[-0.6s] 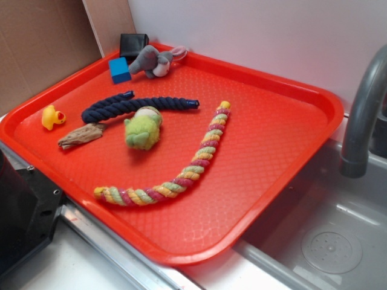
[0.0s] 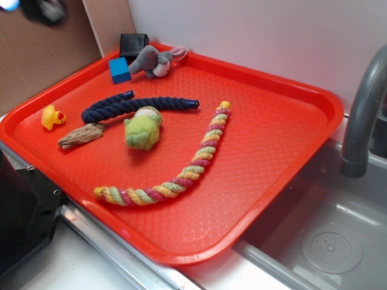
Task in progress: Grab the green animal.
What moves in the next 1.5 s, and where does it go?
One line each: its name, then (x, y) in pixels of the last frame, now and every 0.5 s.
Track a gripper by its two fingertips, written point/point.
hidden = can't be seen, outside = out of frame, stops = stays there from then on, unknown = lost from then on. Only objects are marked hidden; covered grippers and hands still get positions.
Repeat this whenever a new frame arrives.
green plush animal: (143, 128) (143, 128) (138, 129) (127, 127)
black robot gripper: outside (129, 89)/(167, 88) (124, 120)/(160, 123) (118, 130)/(143, 136)

